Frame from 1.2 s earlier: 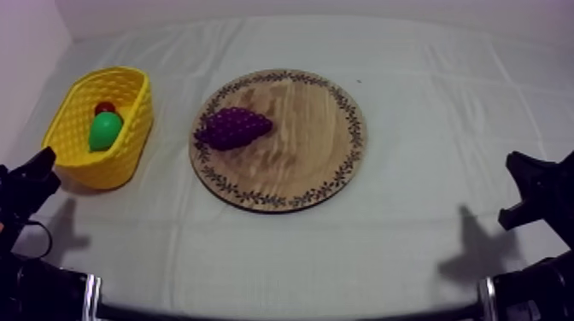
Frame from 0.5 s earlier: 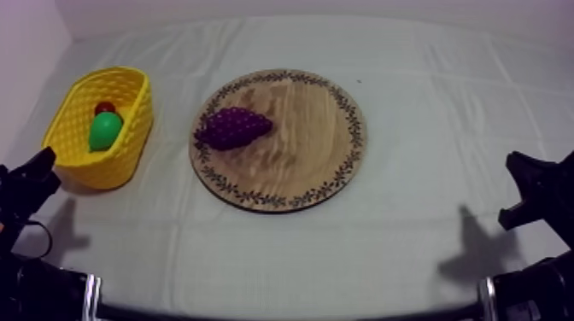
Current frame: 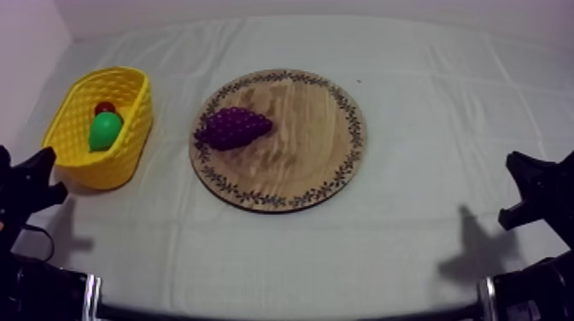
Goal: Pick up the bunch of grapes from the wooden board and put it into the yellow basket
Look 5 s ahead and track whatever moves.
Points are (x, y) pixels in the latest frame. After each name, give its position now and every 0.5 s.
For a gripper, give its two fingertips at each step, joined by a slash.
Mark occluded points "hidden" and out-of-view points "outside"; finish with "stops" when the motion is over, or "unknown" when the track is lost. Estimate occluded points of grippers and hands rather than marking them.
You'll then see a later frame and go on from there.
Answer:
robot's left gripper: (55, 155)/(55, 155) (42, 124)/(42, 124) (39, 64)/(39, 64) (84, 5)/(84, 5) (168, 35)/(168, 35) (208, 73)/(208, 73) (199, 66)/(221, 100) (196, 70)/(220, 125) (213, 92)/(236, 140) (226, 104)/(245, 148) (232, 115)/(248, 149)

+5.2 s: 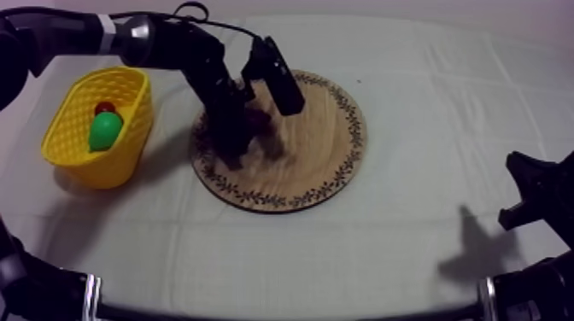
purple bunch of grapes: (234, 130) (196, 107) (158, 84) (124, 98) (91, 112) (92, 117) (109, 143) (106, 147) (103, 151) stops
robot's left gripper: (234, 117)/(248, 146) (212, 104)/(230, 132) (151, 82)/(177, 106) (88, 54)/(121, 61) (83, 110)/(115, 117) (85, 115)/(117, 123) (74, 104)/(121, 116) (69, 71)/(77, 71) (44, 91)/(44, 91) (55, 155)/(55, 155) (50, 153)/(50, 153)

